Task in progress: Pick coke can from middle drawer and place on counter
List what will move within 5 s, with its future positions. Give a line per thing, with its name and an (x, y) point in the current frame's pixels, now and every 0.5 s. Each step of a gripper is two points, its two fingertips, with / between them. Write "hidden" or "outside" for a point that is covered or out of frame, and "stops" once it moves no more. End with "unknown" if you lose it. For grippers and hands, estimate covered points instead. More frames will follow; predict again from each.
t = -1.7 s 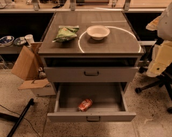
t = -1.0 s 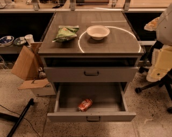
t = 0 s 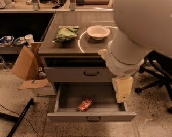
robot gripper with yellow fingers: (98, 52)/(121, 102) (86, 64)/(112, 104) (77, 69)/(104, 103) (69, 72)/(96, 101) (61, 75)/(88, 98) (59, 80)/(84, 100) (62, 86)/(85, 103) (64, 91)/(85, 105) (67, 92)/(89, 107) (71, 94)/(92, 109) (72, 95)/(92, 110)

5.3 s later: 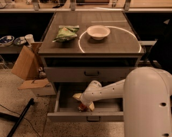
red coke can: (85, 105) (85, 105) (85, 105) (88, 106) (92, 107) (97, 106) (102, 105) (105, 102) (108, 99) (107, 95) (111, 88)
robot gripper with yellow fingers: (73, 96)/(93, 111) (76, 97)/(93, 110) (80, 100)/(91, 109) (85, 101)/(94, 110) (90, 102)/(98, 111) (95, 102)/(103, 112) (100, 100)/(108, 112) (104, 97)/(112, 109) (107, 94)/(114, 108) (106, 90)/(113, 103) (110, 82)/(117, 95)

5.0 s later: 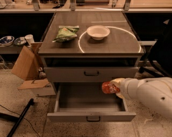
red coke can: (111, 88) (115, 84) (121, 74) (129, 62) (129, 50) (126, 39) (120, 35) (118, 36) (117, 36) (118, 36) (120, 39)
robot gripper with yellow fingers: (110, 82)/(117, 95) (114, 78)/(122, 91) (120, 68)/(129, 82) (127, 54)/(137, 70) (128, 42)/(137, 58) (124, 31)/(134, 46) (119, 27)/(127, 42) (117, 28)/(125, 43) (117, 28)/(123, 42) (116, 25)/(124, 43) (116, 20)/(126, 48)

